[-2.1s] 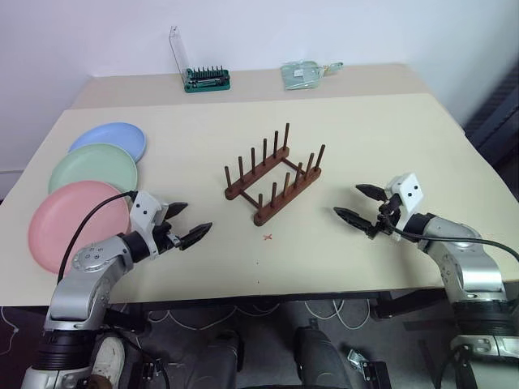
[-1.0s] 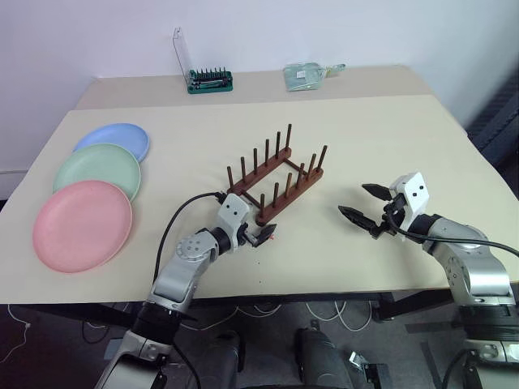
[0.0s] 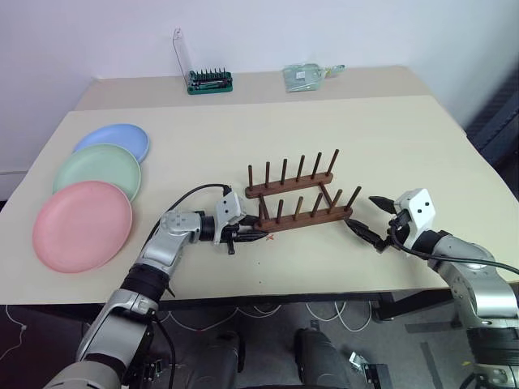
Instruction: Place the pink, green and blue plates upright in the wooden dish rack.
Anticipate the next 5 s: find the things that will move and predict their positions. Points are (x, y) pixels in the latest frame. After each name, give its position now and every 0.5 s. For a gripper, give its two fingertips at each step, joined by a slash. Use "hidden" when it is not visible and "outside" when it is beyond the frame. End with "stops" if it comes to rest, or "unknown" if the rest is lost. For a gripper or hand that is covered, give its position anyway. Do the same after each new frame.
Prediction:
pink plate: (82, 226) (82, 226) (82, 226) (82, 226) (82, 226) (82, 226) (82, 226) (85, 227) (105, 203) (164, 144) (260, 90)
left gripper: (263, 219)/(268, 233) (240, 233)/(247, 249) (262, 237)/(265, 243) (262, 222)/(265, 226) (234, 224)/(240, 231) (137, 221)/(157, 221) (5, 208)/(45, 194) (33, 244)/(38, 237) (62, 219)/(64, 214) (114, 151)/(116, 146) (208, 83)/(210, 78)
right gripper: (368, 197)/(344, 219) (368, 215)/(353, 228) (346, 225)/(343, 228) (342, 216)/(340, 219) (352, 210)/(350, 213) (343, 203)/(340, 206) (315, 194)/(313, 199) (315, 197)/(312, 200) (315, 192)/(312, 195) (301, 177)/(300, 172) (269, 159)/(272, 135)

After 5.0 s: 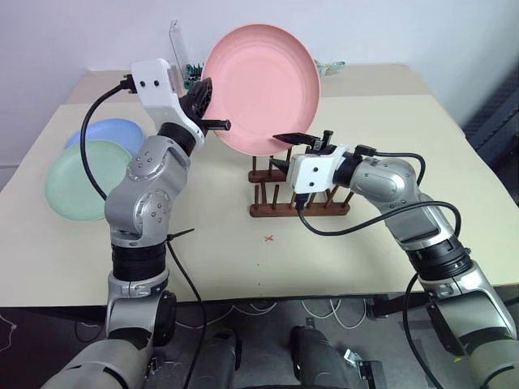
pink plate: (260, 90) (293, 95) (328, 100) (357, 109) (361, 137) (351, 158) stops
green plate: (92, 179) (92, 179) (92, 179) (92, 179) (92, 179) (92, 179) (92, 179) (93, 179) (142, 145) (203, 103) (264, 60)
left gripper: (208, 83)/(210, 78) (203, 95)/(214, 94) (191, 110)/(214, 113) (184, 123)/(215, 129) (189, 126)/(219, 133) (188, 130)/(218, 136) (119, 171)/(138, 166) (50, 213)/(58, 196) (102, 173)/(107, 160) (151, 117)/(154, 107) (200, 62)/(201, 54)
right gripper: (269, 159)/(272, 135) (298, 145)/(298, 129) (333, 129)/(331, 122) (364, 118)/(359, 119) (376, 123)/(370, 124) (418, 87)/(393, 84) (352, 109)/(332, 128) (285, 131)/(272, 172) (275, 139)/(267, 155) (262, 150)/(261, 133) (250, 160)/(255, 112)

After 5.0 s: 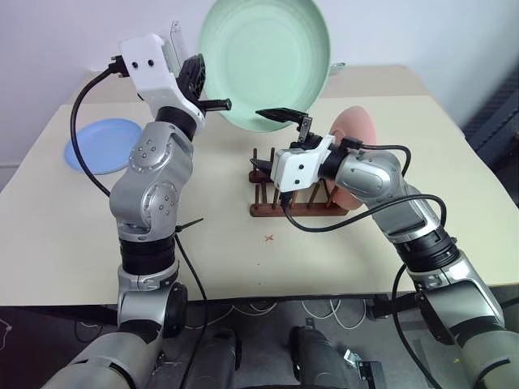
green plate: (264, 60) (272, 72) (280, 57) (297, 77) (307, 118) (307, 145) (307, 160) stops
blue plate: (104, 147) (104, 147) (104, 147) (104, 147) (104, 147) (104, 147) (104, 147) (104, 146) (108, 145) (116, 144) (117, 143)
left gripper: (200, 62)/(201, 54) (211, 72)/(212, 66) (98, 46)/(144, 28) (127, 114)/(166, 113) (184, 173)/(212, 186) (185, 177)/(213, 190) (162, 170)/(193, 176) (112, 158)/(137, 150) (92, 167)/(101, 153) (93, 173)/(98, 164) (96, 167)/(99, 158)
right gripper: (250, 160)/(255, 112) (264, 143)/(261, 127) (263, 114)/(264, 106) (287, 103)/(288, 99) (307, 110)/(302, 110) (317, 114)/(303, 113) (319, 82)/(294, 96) (299, 49)/(269, 86) (279, 69)/(254, 109) (283, 80)/(258, 119) (282, 84)/(257, 122)

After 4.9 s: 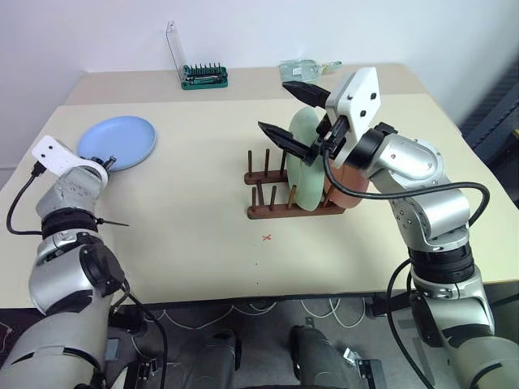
pink plate: (348, 157) (348, 157) (348, 157) (348, 157) (348, 157) (350, 157) (356, 156) (365, 158) stops
green plate: (307, 160) (307, 160) (307, 160) (307, 160) (307, 160) (313, 160) (326, 161) (328, 164) (325, 165) stops
blue plate: (117, 143) (124, 137) (148, 130) (180, 127) (203, 94) (228, 86) (249, 82) (242, 53) (237, 45) (246, 106) (264, 120)
left gripper: (92, 169)/(96, 158) (104, 162)/(107, 157) (116, 157)/(118, 152) (137, 146)/(139, 141) (154, 116)/(156, 111) (174, 103)/(177, 99) (192, 99)/(195, 94) (131, 96)/(157, 84) (105, 123)/(131, 114) (147, 153)/(170, 157) (157, 157)/(179, 162)
right gripper: (282, 83)/(258, 122) (282, 88)/(257, 126) (283, 92)/(259, 130) (277, 101)/(257, 127) (252, 145)/(248, 116) (243, 159)/(239, 124) (249, 138)/(245, 130) (231, 102)/(235, 94) (221, 63)/(229, 58) (246, 87)/(240, 88) (265, 90)/(259, 91)

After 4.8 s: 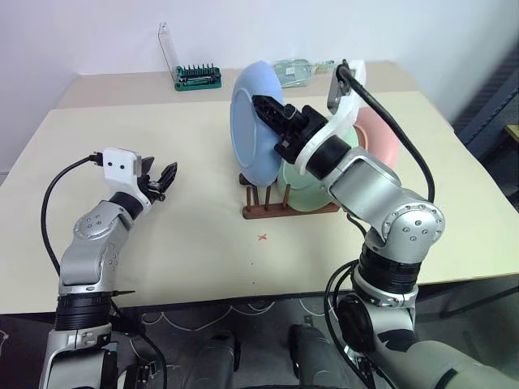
wooden dish rack: (289, 188) (295, 186) (298, 185) (298, 185) (298, 185) (298, 185) (302, 185) stops
pink plate: (358, 158) (367, 160) (370, 160) (370, 160) (370, 160) (370, 160) (375, 161) stops
green plate: (319, 165) (325, 163) (328, 163) (328, 163) (328, 163) (328, 163) (333, 164) (334, 164) (334, 164) (334, 164) (329, 160)
blue plate: (258, 123) (273, 116) (280, 113) (284, 124) (286, 137) (275, 151) stops
left gripper: (154, 157)/(177, 162) (161, 155)/(183, 161) (166, 155)/(188, 161) (167, 159)/(189, 165) (169, 159)/(190, 166) (180, 170)/(200, 179) (195, 185)/(213, 197) (215, 201)/(230, 216) (226, 211)/(240, 227) stops
right gripper: (258, 96)/(252, 96) (276, 82)/(270, 83) (284, 77)/(279, 78) (289, 87)/(283, 88) (290, 99)/(285, 100) (287, 77)/(275, 78) (347, 54)/(317, 65) (374, 118)/(359, 127) (365, 165)/(362, 170) (362, 169)/(360, 174) (356, 167)/(354, 172)

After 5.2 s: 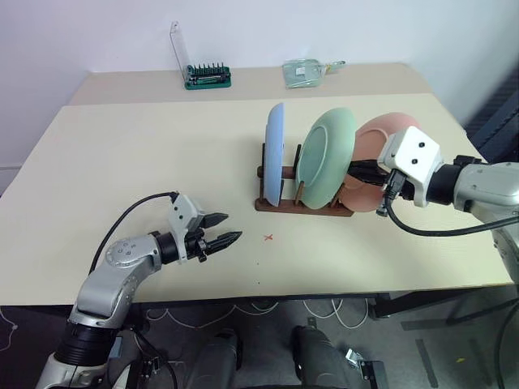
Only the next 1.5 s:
green plate: (326, 158) (321, 157) (316, 156) (312, 156)
left gripper: (229, 216)/(242, 232) (234, 213)/(247, 230) (237, 212)/(250, 230) (244, 213)/(257, 231)
right gripper: (344, 163)/(342, 168) (332, 162)/(330, 167) (340, 152)/(338, 157) (424, 156)/(422, 160)

